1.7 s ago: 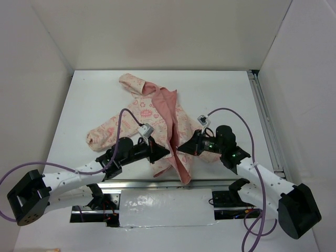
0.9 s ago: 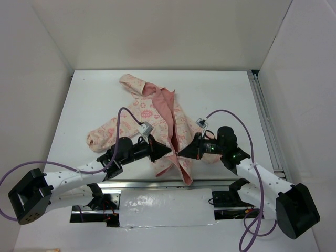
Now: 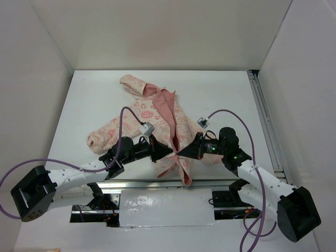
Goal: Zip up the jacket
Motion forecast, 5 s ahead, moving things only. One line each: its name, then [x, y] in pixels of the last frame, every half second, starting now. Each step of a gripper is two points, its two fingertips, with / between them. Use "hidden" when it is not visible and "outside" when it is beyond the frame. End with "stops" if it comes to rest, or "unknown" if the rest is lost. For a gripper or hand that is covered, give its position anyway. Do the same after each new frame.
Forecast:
robot's left gripper: [173, 149]/[173, 149] [173, 151]/[173, 151] [174, 152]/[174, 152] [174, 154]/[174, 154] [176, 154]/[178, 156] [178, 155]/[178, 155] [178, 159]/[178, 159] [180, 159]/[180, 159] [179, 158]/[179, 158] [164, 164]/[173, 172] [163, 174]/[173, 178]
robot's right gripper: [179, 152]/[179, 152] [179, 152]/[179, 152] [180, 152]/[180, 152] [179, 155]/[179, 155] [179, 152]/[179, 152] [179, 151]/[179, 151] [179, 153]/[179, 153] [181, 150]/[181, 150] [182, 150]/[182, 150] [184, 142]/[184, 142] [185, 142]/[185, 142]

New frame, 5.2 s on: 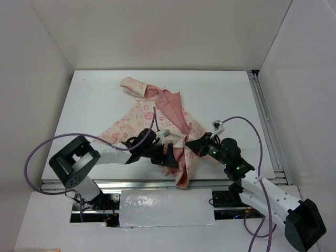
pink patterned hooded jacket: [159, 129] [163, 119] stops
robot's left gripper: [167, 164]/[177, 166] [159, 137]/[171, 136] [149, 151]/[162, 150] [164, 152]/[175, 148] [167, 146]/[177, 139] [173, 145]/[180, 140] [177, 142]/[178, 141] [174, 142]/[175, 142] [167, 151]/[171, 151] [164, 164]/[170, 163] [168, 163]/[175, 161]
robot's right gripper: [186, 143]/[186, 143] [183, 148]/[183, 148] [177, 142]/[177, 142] [175, 145]/[175, 145] [176, 143]/[176, 143] [179, 144]/[179, 144] [180, 145]/[180, 145] [182, 142]/[191, 146] [182, 145]/[193, 148] stops

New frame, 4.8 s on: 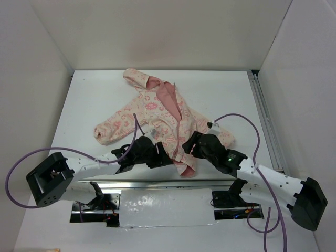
pink patterned hooded jacket: [163, 121] [163, 121] [163, 121] [164, 121] [164, 121] [164, 121] [164, 120] [166, 119] [163, 121] [160, 118] [158, 113]
robot's left gripper: [166, 164]/[173, 162] [172, 160]/[179, 157] [177, 156]/[178, 156] [177, 152]/[180, 151] [176, 154]/[180, 154] [177, 154]/[179, 154] [179, 150]/[179, 150] [196, 111]/[196, 111] [170, 166]/[170, 166] [165, 162]/[165, 162] [157, 150]/[157, 150]
robot's right gripper: [183, 145]/[193, 148] [187, 143]/[196, 146] [188, 143]/[198, 147] [190, 143]/[199, 147] [189, 144]/[198, 148] [189, 145]/[198, 148] [190, 143]/[199, 147] [201, 136]/[210, 141] [188, 136]/[199, 137] [168, 137]/[176, 136] [174, 144]/[179, 144]

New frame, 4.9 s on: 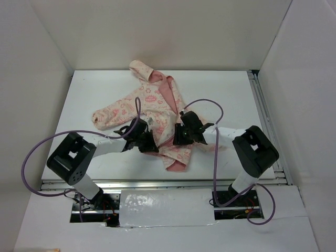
robot's right gripper: [174, 143]/[180, 143] [168, 148]/[175, 146] [164, 145]/[171, 141] [162, 142]/[169, 137] [164, 144]/[170, 141] [163, 148]/[169, 145] [160, 147]/[166, 144] [158, 145]/[164, 143] [158, 144]/[162, 143] [160, 144]/[162, 144] [160, 147]/[163, 146]

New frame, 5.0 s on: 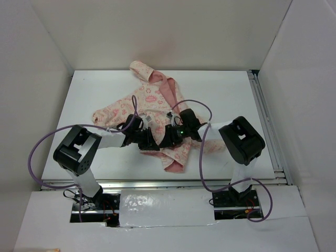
pink patterned hooded jacket: [158, 113] [158, 113] [158, 113] [158, 113] [158, 113] [158, 113] [159, 116] [160, 118] [160, 120] [164, 118] [178, 114]
robot's left gripper: [158, 149]/[158, 149] [158, 149]/[158, 149] [157, 148]/[157, 148] [159, 144]/[159, 144] [158, 143]/[158, 143] [155, 147]/[155, 147] [156, 158]/[156, 158] [153, 156]/[153, 156] [152, 163]/[152, 163] [149, 162]/[149, 162] [140, 137]/[140, 137]
robot's right gripper: [160, 147]/[163, 146] [159, 147]/[161, 146] [161, 145]/[161, 145] [162, 139]/[162, 139] [163, 138]/[163, 138] [160, 140]/[160, 140] [165, 138]/[165, 138] [167, 122]/[167, 122] [178, 94]/[178, 94] [188, 77]/[188, 77] [209, 64]/[209, 64]

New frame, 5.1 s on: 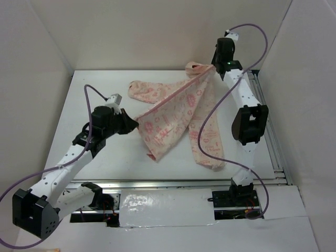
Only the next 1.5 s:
pink patterned hooded jacket: [183, 111] [194, 108] [193, 112] [193, 112]
robot's left gripper: [137, 123]/[137, 123] [135, 117]/[135, 117] [123, 119]/[136, 115] [117, 131]/[130, 130]
robot's right gripper: [219, 59]/[219, 59] [229, 60]/[229, 60] [226, 76]/[241, 83] [231, 80]/[246, 89]

